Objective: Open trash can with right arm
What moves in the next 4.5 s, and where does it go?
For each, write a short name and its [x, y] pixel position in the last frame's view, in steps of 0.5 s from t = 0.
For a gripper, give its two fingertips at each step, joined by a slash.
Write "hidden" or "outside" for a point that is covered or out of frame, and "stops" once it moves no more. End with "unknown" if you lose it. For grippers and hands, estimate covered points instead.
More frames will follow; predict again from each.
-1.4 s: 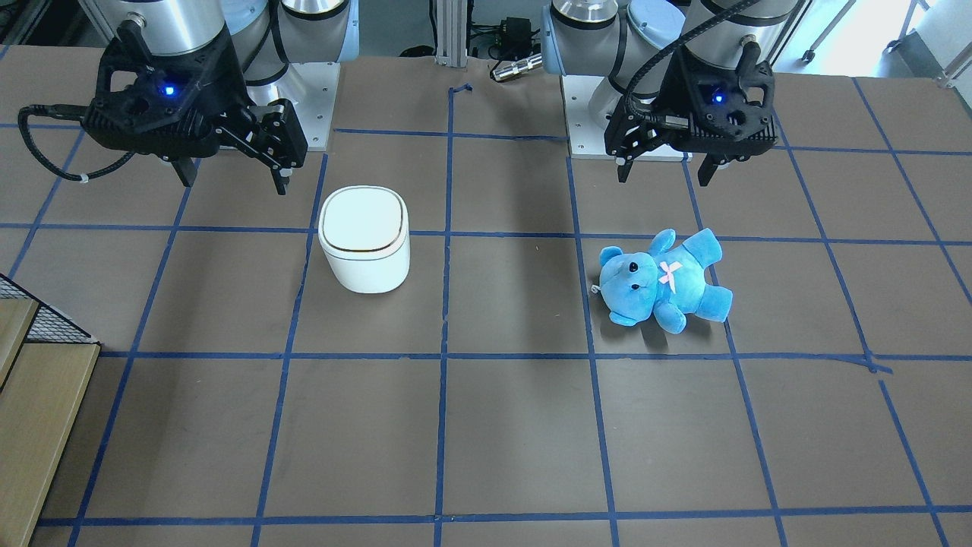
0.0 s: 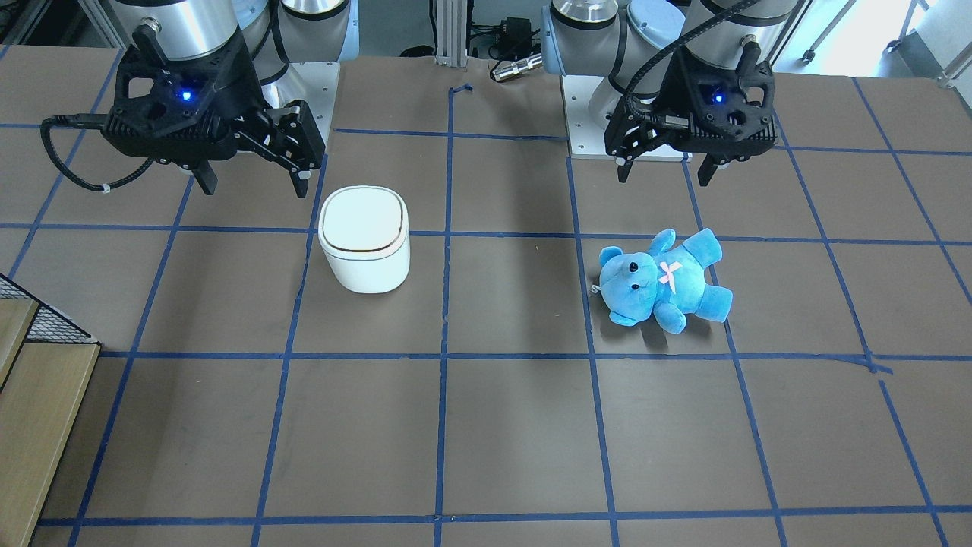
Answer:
white trash can lid: [363, 217] [363, 217] [363, 217] [363, 217] [363, 217] [363, 217] [365, 215] [380, 202] stops
left gripper: [210, 193]/[302, 198] [239, 194]/[306, 199] [268, 196]/[310, 200] [298, 197]/[314, 202] [311, 210]/[324, 214] [324, 224]/[334, 228] [329, 230]/[344, 233] [298, 196]/[354, 202] [278, 189]/[348, 195] [257, 183]/[343, 188]

